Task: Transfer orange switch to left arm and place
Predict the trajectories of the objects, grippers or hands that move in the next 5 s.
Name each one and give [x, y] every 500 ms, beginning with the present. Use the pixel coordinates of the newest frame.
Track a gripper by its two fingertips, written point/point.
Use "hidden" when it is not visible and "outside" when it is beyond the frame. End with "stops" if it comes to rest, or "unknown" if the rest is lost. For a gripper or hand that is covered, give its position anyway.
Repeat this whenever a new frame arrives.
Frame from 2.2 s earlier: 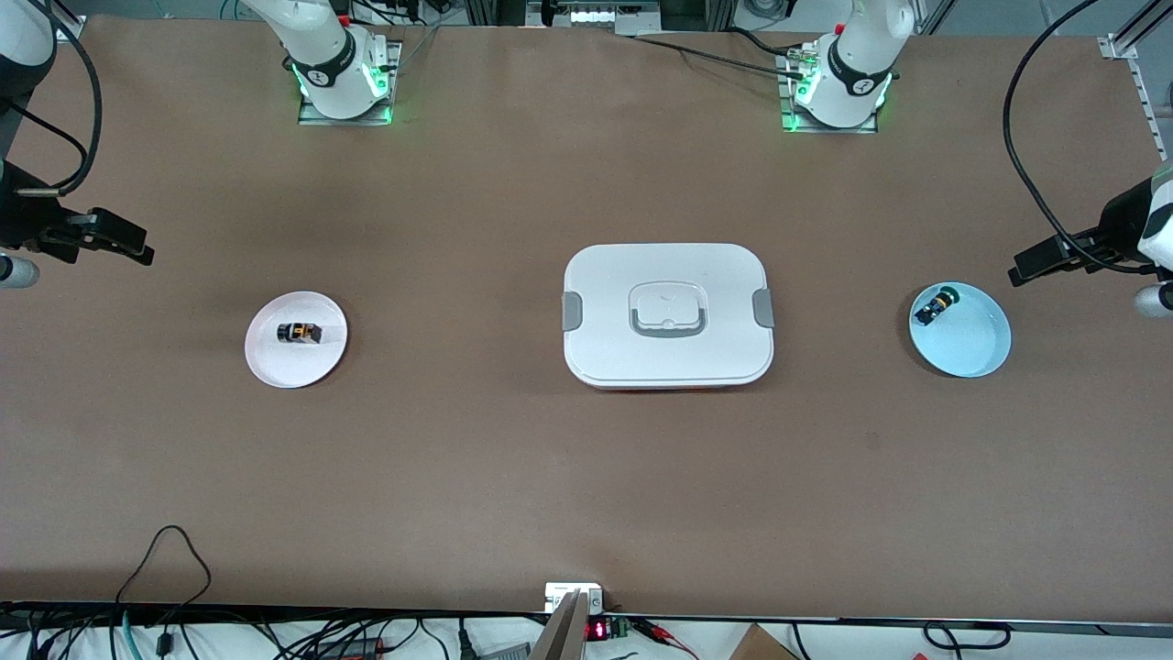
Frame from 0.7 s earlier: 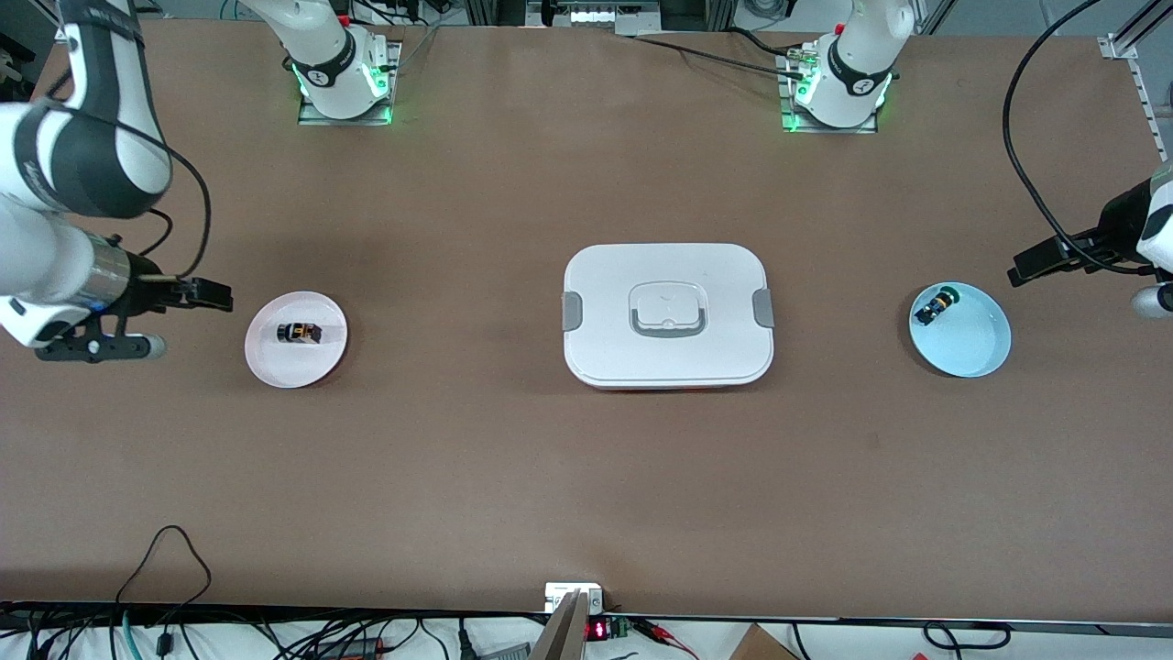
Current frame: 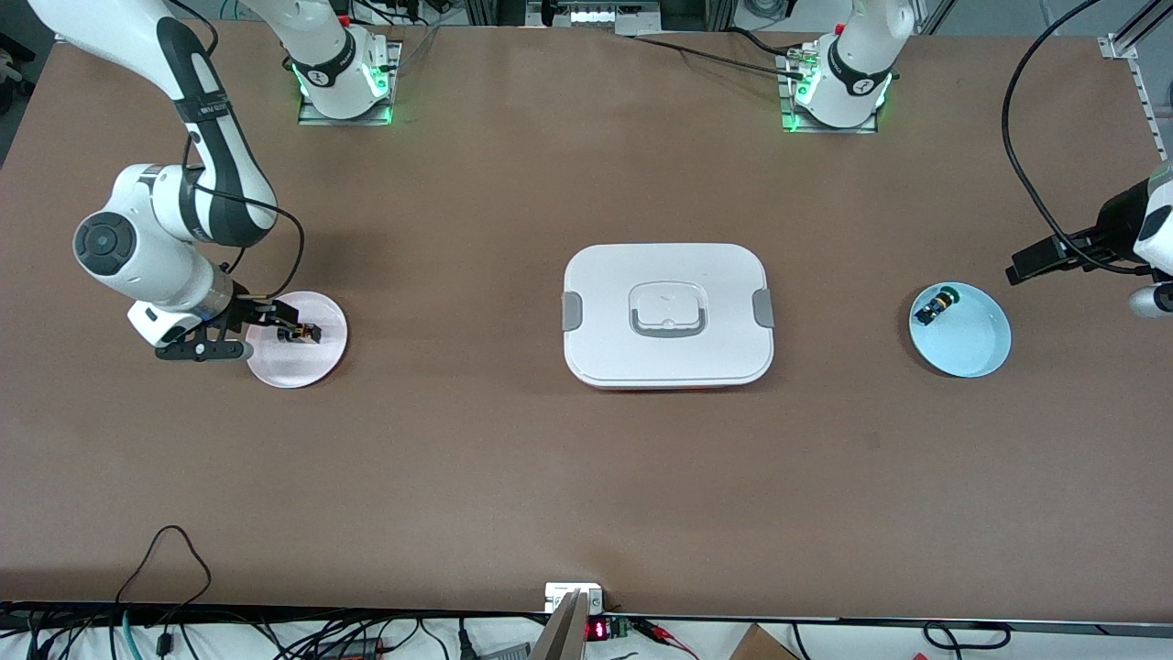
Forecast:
orange and black switch: [299, 332] [299, 332] [299, 332] [299, 332] [299, 332] [299, 332] [299, 332] [297, 324] [315, 298] [374, 260] [476, 230]
robot's left gripper: [1010, 278]/[1078, 266] [1009, 278]/[1077, 266] [1009, 277]/[1077, 265] [1009, 277]/[1077, 265] [1009, 277]/[1077, 265] [1010, 277]/[1078, 265] [1011, 275]/[1080, 264] [1012, 275]/[1080, 264] [1011, 274]/[1079, 262] [963, 239]/[1016, 233] [902, 239]/[917, 235]
robot's right gripper: [239, 329]/[290, 328] [258, 333]/[307, 332] [263, 335]/[311, 334] [266, 337]/[313, 337] [270, 338]/[317, 338] [280, 340]/[326, 339] [286, 341]/[322, 339] [285, 337]/[323, 333] [302, 316]/[344, 302] [361, 292]/[400, 258] [493, 257]/[510, 202]

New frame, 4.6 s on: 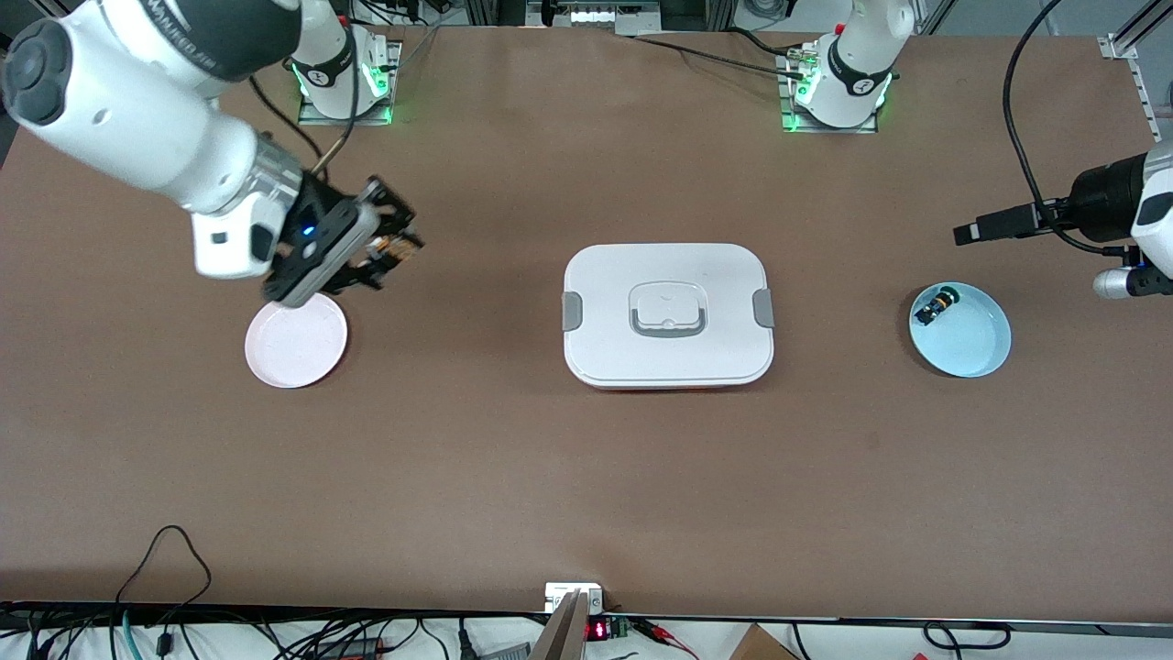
orange and black switch: [385, 255] [490, 226] [559, 234] [608, 243] [638, 247] [639, 249] [640, 249] [640, 249] [642, 252] [664, 267] [742, 293]
robot's left gripper: [956, 237]/[1005, 231] [893, 239]/[902, 234] [826, 247]/[803, 239] [674, 235]/[660, 246] [646, 229]/[637, 244] [646, 231]/[635, 244] [643, 232]/[632, 242] [635, 239]/[630, 245] [634, 239]/[630, 245] [654, 254]/[650, 259] [724, 281]/[727, 286]
robot's right gripper: [379, 285]/[416, 248] [504, 257]/[519, 201] [579, 264]/[579, 205] [644, 281]/[646, 225] [657, 280]/[660, 221] [657, 282]/[660, 223] [660, 280]/[663, 221] [659, 282]/[662, 223] [655, 288]/[659, 220] [638, 309]/[644, 231] [517, 338]/[519, 265]

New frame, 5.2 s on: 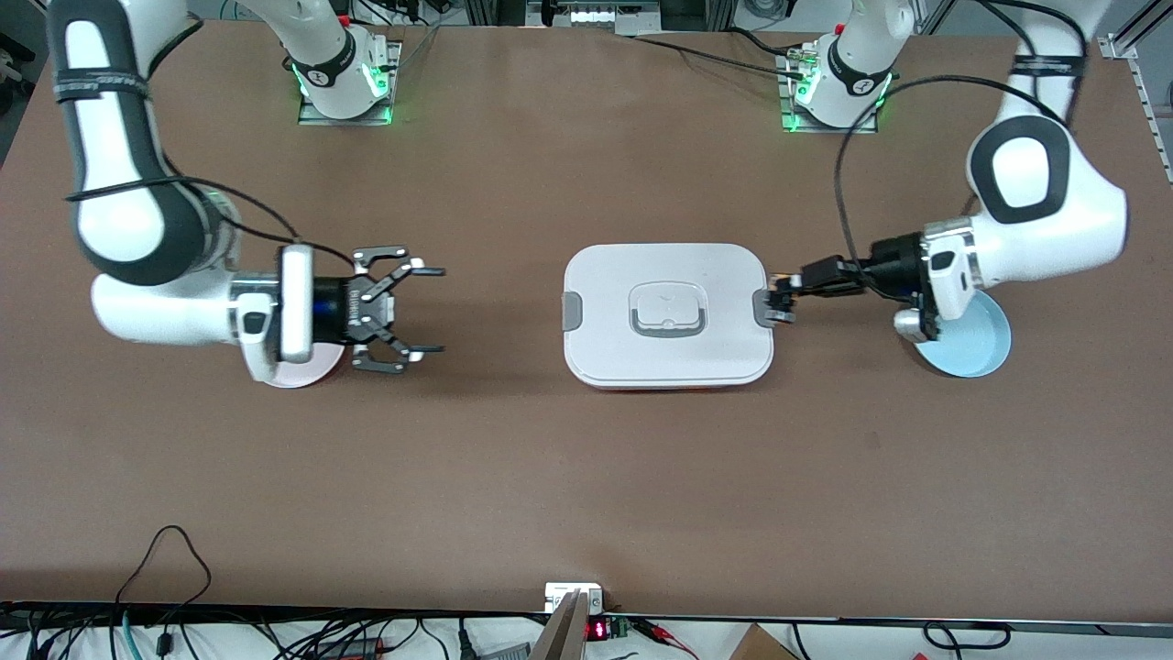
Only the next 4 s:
orange and black switch: [781, 299] [920, 308] [948, 320] [974, 333] stops
robot's left gripper: [775, 289]/[783, 293] [911, 299]/[926, 301] [980, 326]/[998, 327] [979, 336]/[997, 336] [974, 335]/[991, 335] [966, 337]/[1006, 337] [1025, 338]/[1088, 340] [1052, 280]/[1127, 278] [997, 262]/[1073, 257]
robot's right gripper: [448, 345]/[449, 275] [341, 343]/[344, 279] [333, 322]/[345, 285] [305, 304]/[339, 284] [287, 277]/[340, 270] [137, 278]/[208, 280] [82, 276]/[154, 284] [96, 259]/[167, 263] [87, 251]/[159, 254]

